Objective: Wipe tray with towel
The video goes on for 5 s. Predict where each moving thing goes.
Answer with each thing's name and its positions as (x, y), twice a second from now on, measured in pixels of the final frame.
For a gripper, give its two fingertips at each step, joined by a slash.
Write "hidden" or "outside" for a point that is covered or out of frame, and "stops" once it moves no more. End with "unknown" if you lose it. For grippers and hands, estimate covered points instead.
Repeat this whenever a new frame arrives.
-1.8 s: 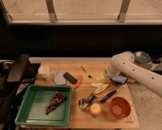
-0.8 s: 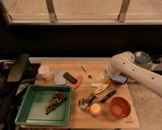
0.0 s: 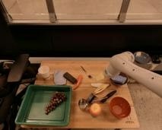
robot's right gripper: (97, 81)/(111, 77) (97, 80)/(111, 76) (87, 80)/(97, 70) (74, 83)/(82, 71) (74, 83)/(82, 71) (70, 82)/(77, 69) (57, 79)/(64, 66) (54, 76)/(60, 65) (54, 75)/(60, 65) (53, 78)/(58, 67) (54, 81)/(59, 69)

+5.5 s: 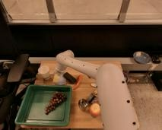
light blue towel: (60, 78) (60, 78) (59, 79) (58, 79) (57, 75) (54, 75) (52, 82) (52, 82) (47, 86) (43, 94) (39, 101)
black rectangular eraser: (70, 78) (70, 78) (70, 78) (70, 78) (67, 77) (64, 77) (64, 77) (64, 77) (64, 77) hidden hidden
robot's right gripper: (55, 83)/(59, 72) (56, 83)/(59, 76) (57, 80)/(58, 79) (57, 79)/(57, 78) (54, 72)/(55, 72) (52, 72)/(52, 72) (49, 81)/(50, 80) (50, 81)/(50, 80) (45, 84)/(45, 83) (36, 96)/(37, 95) (35, 101)/(35, 100)

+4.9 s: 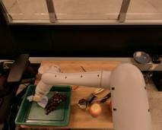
light blue towel: (39, 101) (38, 103) (36, 107) (36, 107) (38, 104) (38, 104) (37, 110) (41, 108) (41, 101) (37, 104) (38, 111)
robot's right gripper: (35, 100)/(35, 99) (34, 101)/(34, 100) (31, 107)/(32, 106) (35, 110)/(36, 109) (40, 103)/(41, 102) (33, 103)/(34, 102) (32, 111)/(33, 110) (41, 107)/(42, 106) (41, 99)/(41, 98) (31, 103)/(31, 102) (34, 112)/(34, 111)

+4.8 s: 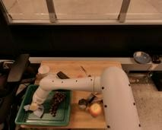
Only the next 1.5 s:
light blue towel: (35, 110) (42, 110) (43, 102) (37, 105)
robot's right gripper: (31, 110)/(31, 109) (40, 110)/(41, 109) (42, 100)/(42, 99) (33, 104)/(33, 103)

